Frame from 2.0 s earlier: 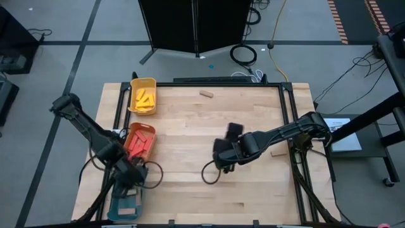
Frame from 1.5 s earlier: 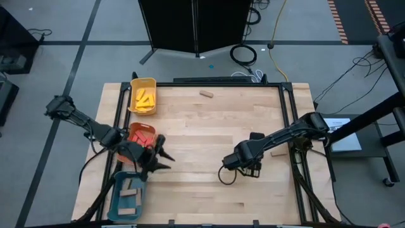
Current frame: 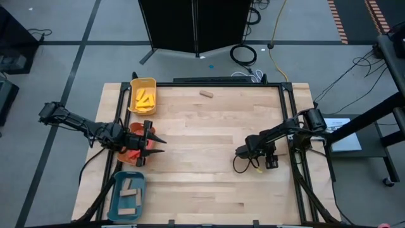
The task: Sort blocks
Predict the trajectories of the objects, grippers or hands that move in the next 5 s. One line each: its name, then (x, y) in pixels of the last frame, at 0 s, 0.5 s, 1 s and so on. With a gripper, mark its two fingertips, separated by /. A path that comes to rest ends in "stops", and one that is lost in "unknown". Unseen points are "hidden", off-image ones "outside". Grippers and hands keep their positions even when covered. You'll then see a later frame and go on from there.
plain wooden block: (279, 153) hidden hidden hidden (185, 148) (186, 147) (186, 145) (186, 143) (158, 164) (133, 181) (135, 184)
robot's left gripper: (166, 144)/(165, 151) (166, 144)/(165, 151) (167, 144)/(165, 151) (168, 147)/(166, 154) (173, 147)/(171, 156) (187, 135)/(187, 152) (189, 138)/(189, 151) (189, 142)/(189, 147) (169, 156)/(168, 161) (127, 183)/(128, 187) (126, 181)/(127, 188)
robot's right gripper: (277, 155)/(276, 146) (275, 154)/(274, 149) (249, 156)/(248, 152) (210, 155)/(209, 151) (187, 151)/(187, 147) (183, 145)/(183, 140) (184, 145)/(184, 140) (184, 145)/(185, 137) (196, 143)/(197, 131) (191, 141)/(191, 129) (192, 141)/(192, 129)

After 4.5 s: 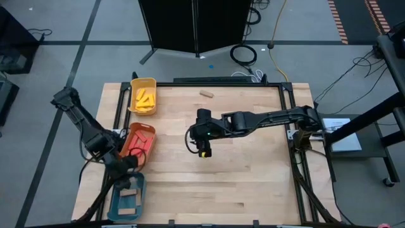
plain wooden block: (128, 193) (128, 194) (127, 205) stops
robot's left gripper: (127, 183)/(128, 187) (126, 181)/(127, 188) (138, 172)/(136, 182) (164, 137)/(164, 148) (162, 134)/(161, 142) (162, 129)/(162, 136) (162, 127)/(162, 135) (162, 127)/(162, 135) (162, 127)/(162, 135) (163, 130)/(163, 138) (164, 131)/(163, 139)
robot's right gripper: (191, 141)/(191, 129) (192, 141)/(192, 129) (193, 126)/(194, 115) (203, 97)/(207, 89) (207, 94)/(211, 88) (212, 90)/(215, 87) (211, 96)/(211, 96) (215, 98)/(215, 98) (237, 116)/(237, 116) (238, 118)/(239, 118) (234, 114)/(238, 108)

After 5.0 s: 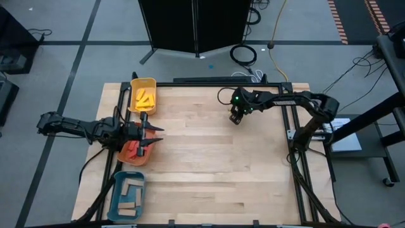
plain wooden block: hidden hidden (210, 127) (203, 139) (198, 143) (198, 139) (199, 139) (173, 135) (141, 159) (126, 182) (125, 191)
robot's left gripper: (164, 131)/(163, 139) (166, 132)/(166, 140) (167, 132)/(166, 139) (180, 135)/(178, 148) (194, 136)/(193, 153) (200, 133)/(199, 151) (200, 133)/(200, 141) (187, 131)/(188, 135) (143, 159)/(145, 161) (132, 178)/(135, 181) (131, 183)/(134, 187)
robot's right gripper: (234, 114)/(238, 108) (234, 118)/(237, 113) (228, 122)/(229, 121) (202, 146)/(201, 143) (199, 145)/(199, 141) (199, 142)/(199, 138) (199, 143)/(199, 137) stops

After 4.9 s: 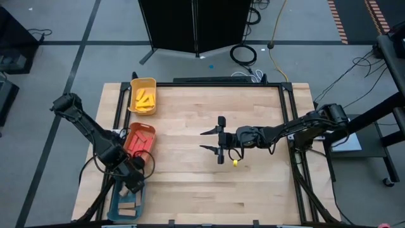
robot's left gripper: (131, 183)/(134, 186) (127, 184)/(131, 191) (140, 174)/(143, 180) (158, 139)/(159, 147) (156, 128)/(158, 136) (164, 115)/(166, 124) (151, 120)/(152, 125) (158, 124)/(158, 127) stops
robot's right gripper: (200, 145)/(200, 134) (200, 145)/(200, 134) (200, 145)/(200, 134) (197, 143)/(198, 132) (198, 144)/(198, 134) (203, 146)/(203, 140) (218, 133)/(218, 133) (237, 128)/(237, 128) (238, 129)/(238, 129) (245, 136)/(245, 136) (249, 136)/(249, 136)

